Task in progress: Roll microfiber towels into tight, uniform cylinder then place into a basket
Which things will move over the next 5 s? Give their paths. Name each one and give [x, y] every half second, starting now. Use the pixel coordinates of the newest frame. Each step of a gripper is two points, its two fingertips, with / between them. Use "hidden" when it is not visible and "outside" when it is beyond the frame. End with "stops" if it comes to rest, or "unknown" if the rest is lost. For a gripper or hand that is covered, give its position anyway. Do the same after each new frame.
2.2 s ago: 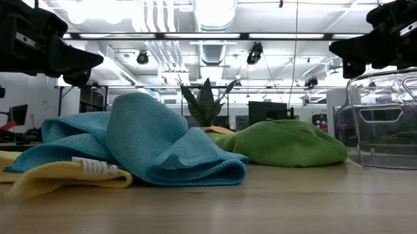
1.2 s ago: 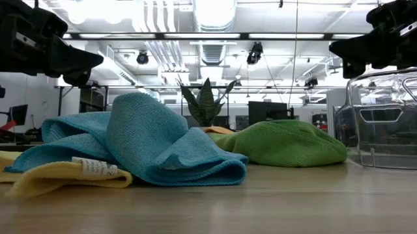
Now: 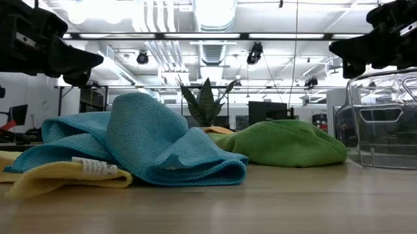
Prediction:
robot's left gripper: [103, 71]/[103, 71] [103, 71]/[103, 71] [103, 71]/[103, 71] [103, 71]/[103, 71] [106, 61]/[106, 61] [146, 57]/[146, 57] [148, 103]/[148, 103] [151, 118]/[151, 118] [143, 144]/[147, 143] [146, 154]/[151, 154] [150, 117]/[150, 117]
robot's right gripper: [330, 47]/[329, 48] [330, 47]/[329, 48] [330, 47]/[329, 48] [330, 47]/[329, 48] [330, 47]/[329, 48] [330, 47]/[329, 48] [331, 24]/[330, 26] [308, 40]/[308, 43] [290, 47]/[289, 54] [283, 47]/[282, 54] [283, 43]/[283, 49]

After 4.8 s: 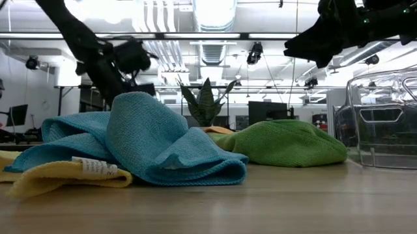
orange microfiber towel: [186, 138] [186, 138] [186, 138] [186, 138] [183, 137] [171, 126] [173, 109] [181, 82] [193, 60] [238, 40] [264, 85]
green microfiber towel: [275, 144] [275, 144] [275, 144] [275, 144] [275, 144] [271, 144] [259, 141] [258, 141] [263, 145] [264, 146] [267, 149]
robot's left gripper: [148, 140]/[148, 140] [143, 118]/[144, 118] [145, 153]/[149, 153] [147, 157]/[149, 158] [152, 141]/[152, 141] [158, 104]/[158, 104] [172, 61]/[172, 61] [182, 0]/[182, 0] outside outside outside
robot's right gripper: [284, 46]/[283, 52] [283, 43]/[283, 49] [281, 48]/[281, 54] [281, 51]/[280, 56] [281, 51]/[280, 56] [280, 52]/[280, 56] [270, 52]/[270, 57] [260, 45]/[261, 50] [260, 40]/[261, 45] [264, 50]/[265, 54] [284, 10]/[283, 15]

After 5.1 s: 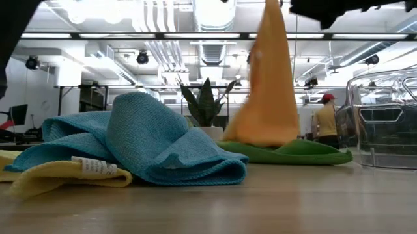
orange microfiber towel: [268, 96] [272, 119] [274, 135] [272, 138] [272, 139] [271, 140] [272, 145] stops
green microfiber towel: [268, 150] [269, 150] [270, 150] [270, 150] [270, 150] [270, 150] hidden hidden hidden hidden [179, 146]
blue microfiber towel: [135, 144] [135, 144] [135, 144] [135, 144] [135, 144] [136, 144] [144, 143] [148, 143] [148, 144] [144, 144] [136, 143]
yellow microfiber towel: [55, 173] [55, 173] [55, 173] [55, 173] [55, 173] [57, 173] [66, 171] [72, 170] [72, 170] [74, 165] [79, 152]
robot's left gripper: outside [279, 71]/[279, 71] [269, 107]/[271, 106] [219, 73]/[219, 67] [214, 127]/[214, 128] [201, 162]/[201, 162] [144, 142]/[144, 142] [148, 110]/[148, 110] [164, 87]/[164, 87] [137, 173]/[137, 173] [107, 169]/[107, 169]
robot's right gripper: [291, 3]/[290, 8] outside outside outside outside outside outside outside outside outside outside

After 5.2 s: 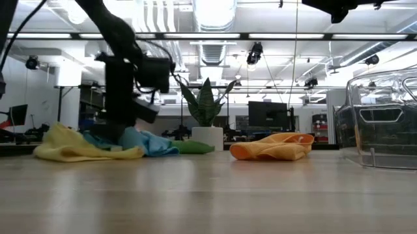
orange microfiber towel: [272, 148] [272, 148] [272, 148] [272, 148] [274, 147] [276, 147] [277, 147] [277, 146] [261, 123] [202, 103] [201, 103]
green microfiber towel: [179, 146] [170, 146] [170, 146] [170, 146] [170, 146] [170, 146] [170, 146] [170, 146] [170, 146] hidden hidden
robot's left gripper: [116, 158]/[116, 158] [150, 127]/[150, 127] [200, 78]/[200, 78] [241, 132]/[235, 145] [251, 141]/[242, 157] [263, 132]/[255, 149] [268, 126]/[260, 145] [266, 133]/[262, 142] [262, 88]/[262, 88] outside [223, 11]/[223, 11]
robot's right gripper: outside/[301, 1] outside/[301, 1] outside/[301, 1] outside/[300, 1] outside/[300, 4] [300, 1]/[299, 6] [300, 0]/[299, 5] outside/[299, 5] outside/[299, 4] [294, 4]/[293, 9] [278, 32]/[277, 37]

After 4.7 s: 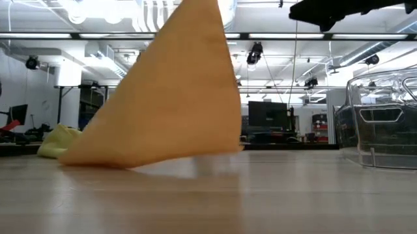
orange microfiber towel: [176, 99] [214, 105] [217, 97] [207, 94] [223, 96] [203, 95] [201, 77] [223, 80] [209, 102] [195, 106] [186, 105]
robot's left gripper: outside outside outside [210, 2]/[210, 2] [246, 12]/[246, 12] [191, 18]/[191, 18] outside outside outside outside outside
robot's right gripper: [288, 12]/[287, 17] [273, 40]/[272, 45] [272, 73]/[268, 72] [273, 88]/[270, 85] [280, 46]/[278, 46] [292, 47]/[289, 48] [280, 46]/[278, 46] [284, 33]/[282, 34] [283, 35]/[281, 37] [274, 83]/[268, 84] [259, 134]/[249, 130]

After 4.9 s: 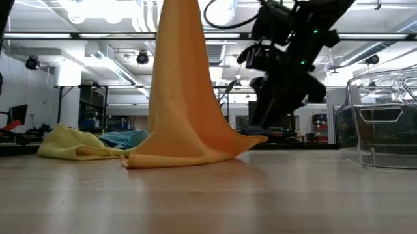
orange microfiber towel: [186, 105] [186, 105] [186, 105] [186, 104] [191, 103] [199, 102] [208, 100] [213, 92] [214, 97] [221, 107] [227, 114]
robot's left gripper: outside outside outside outside outside [179, 30]/[179, 30] [170, 25]/[170, 25] [154, 40]/[154, 40] [154, 44]/[154, 44] [155, 61]/[155, 61] [151, 79]/[151, 79]
robot's right gripper: [262, 129]/[253, 125] [263, 138]/[252, 133] [260, 148]/[251, 141] [257, 147]/[253, 143] [270, 110]/[269, 110] [288, 32]/[288, 32] [287, 35]/[287, 35] [284, 30]/[284, 30] [286, 41]/[286, 41] [293, 59]/[293, 59] [305, 64]/[305, 64]

